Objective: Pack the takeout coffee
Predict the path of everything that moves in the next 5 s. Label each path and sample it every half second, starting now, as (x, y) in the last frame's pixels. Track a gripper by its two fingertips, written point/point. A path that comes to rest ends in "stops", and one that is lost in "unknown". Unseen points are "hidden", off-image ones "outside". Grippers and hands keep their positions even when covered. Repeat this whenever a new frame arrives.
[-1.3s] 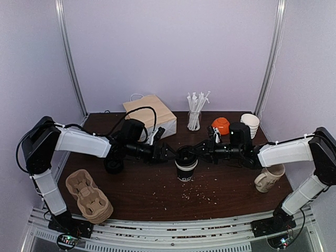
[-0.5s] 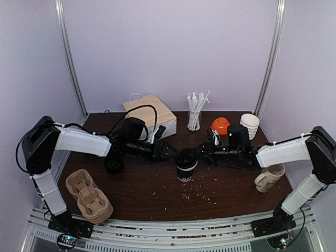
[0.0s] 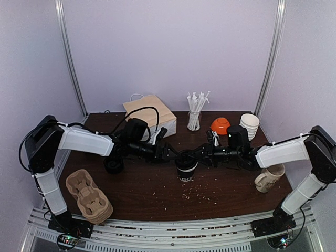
robot's right gripper: (190, 154)/(191, 157) (190, 154)/(192, 158) (190, 153)/(195, 159) (192, 153)/(198, 159) (194, 153)/(201, 159) (195, 152)/(203, 158) (194, 157)/(201, 162) (195, 157)/(200, 161) (195, 157)/(199, 161) (195, 157)/(200, 162) (194, 156)/(204, 165)

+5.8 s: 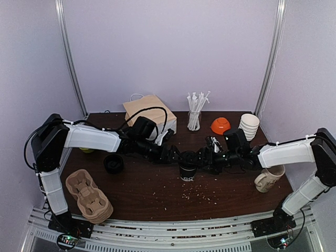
black paper coffee cup: (188, 167) (186, 166) (185, 167) (185, 167) (185, 167) (185, 167) (185, 167) (185, 167) (185, 166) (192, 160) (200, 157)
black plastic cup lid: (188, 158) (186, 158) (186, 158) (186, 158) (185, 159) (185, 159) (185, 159) (186, 158) (186, 158) (193, 151) (201, 148)
robot's left gripper: (172, 162)/(184, 160) (173, 161)/(185, 159) (174, 162)/(183, 160) (173, 162)/(183, 161) (170, 159)/(182, 157) (159, 154)/(172, 155) (151, 156)/(165, 158) (150, 159)/(164, 160) stops
robot's right gripper: (188, 161)/(198, 169) (188, 160)/(196, 168) (189, 161)/(195, 167) (188, 159)/(197, 167) (189, 151)/(201, 158) (180, 157)/(198, 155) (179, 159)/(198, 153) (178, 160)/(196, 154) (178, 160)/(194, 154) (184, 156)/(200, 150) (209, 137)/(221, 135)

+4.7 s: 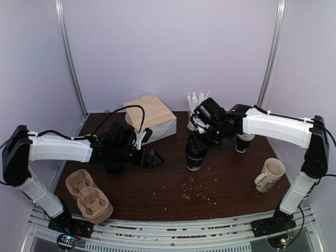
black paper coffee cup: (195, 156) (203, 157) (204, 157) (204, 157) (204, 157) (206, 156) (216, 147) (219, 139) stops
black plastic cup lid: (196, 148) (204, 149) (205, 149) (205, 149) (205, 149) (207, 148) (217, 138) (220, 131) stops
robot's left gripper: (150, 160)/(164, 162) (150, 162)/(164, 164) (152, 160)/(166, 162) (152, 160)/(166, 162) (152, 161)/(166, 164) (153, 162)/(166, 164) (153, 162)/(166, 164) (153, 161)/(167, 163) (153, 161)/(167, 164) (143, 151)/(158, 152) (105, 143)/(120, 139)
robot's right gripper: (189, 149)/(206, 144) (212, 134)/(225, 133) (196, 143)/(213, 139) (196, 147)/(213, 142) (198, 151)/(213, 145) (199, 150)/(213, 145) (211, 141)/(225, 138) (214, 128)/(227, 127) (211, 129)/(229, 128) (199, 118)/(219, 115) (179, 166)/(195, 161)

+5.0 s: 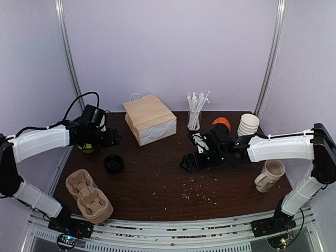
brown paper bag: (150, 119) (150, 119) (150, 119) (150, 119) (150, 119) (150, 120) (147, 120) (148, 122) (160, 130) (171, 136) (174, 138)
robot's left gripper: (107, 144)/(122, 139) (83, 144)/(99, 136) (87, 149)/(103, 142) (115, 118)/(126, 110) (119, 107)/(126, 100) (125, 108)/(128, 105) (126, 107)/(126, 107) (124, 87)/(124, 87) (149, 102)/(149, 103) (153, 119)/(154, 119) (146, 126)/(155, 134)
robot's right gripper: (180, 166)/(197, 160) (160, 170)/(174, 166) (131, 169)/(145, 166) (152, 151)/(166, 152) (160, 147)/(174, 146) (168, 143)/(180, 143) (169, 141)/(181, 141) (177, 127)/(189, 127) (194, 111)/(208, 112) (203, 114)/(219, 114) (202, 116)/(219, 117)

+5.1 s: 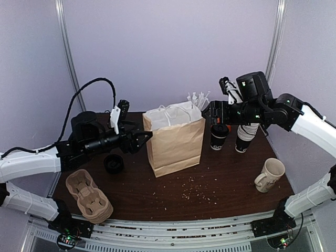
brown paper bag: (174, 138) (174, 138) (174, 138) (174, 138) (179, 135) (170, 145) (167, 152) (167, 152) (167, 152) (167, 152) (171, 152)
robot's left gripper: (139, 124)/(151, 134) (118, 112)/(139, 118) (109, 108)/(130, 113) (107, 109)/(128, 115) (113, 94)/(134, 102) (131, 104)/(148, 117) (130, 107)/(147, 120) (133, 105)/(146, 125) (146, 115)/(152, 137) (158, 116)/(160, 126) (160, 114)/(160, 115)
robot's right gripper: (203, 114)/(221, 115) (195, 105)/(212, 106) (192, 111)/(202, 110) (199, 111)/(199, 111) (200, 106)/(200, 106) (190, 114)/(190, 114) (184, 118)/(194, 112) (200, 106)/(214, 102) (203, 107)/(217, 104) (203, 107)/(216, 104) (197, 110)/(210, 106)

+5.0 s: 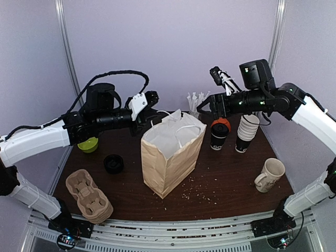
brown paper bag: (171, 152) (162, 145) (159, 145) (158, 148) (157, 149) (164, 160) (166, 170) (165, 175) (168, 175) stops
robot's left gripper: (160, 114)/(160, 115) (154, 105)/(154, 105) (153, 109)/(153, 109) (153, 107)/(153, 107) (153, 107)/(153, 107) (151, 113)/(151, 112) (150, 129)/(151, 126) (129, 127)/(137, 115) (109, 101)/(118, 93) (153, 134)/(169, 145) (159, 138)/(174, 152)
robot's right gripper: (197, 110)/(210, 106) (181, 116)/(192, 110) (172, 137)/(183, 126) (163, 160)/(173, 144) (178, 149)/(180, 145) (190, 140)/(190, 140) (191, 147)/(191, 147) (186, 154)/(186, 154) (187, 152)/(187, 152) (188, 150)/(188, 150) (190, 150)/(190, 150)

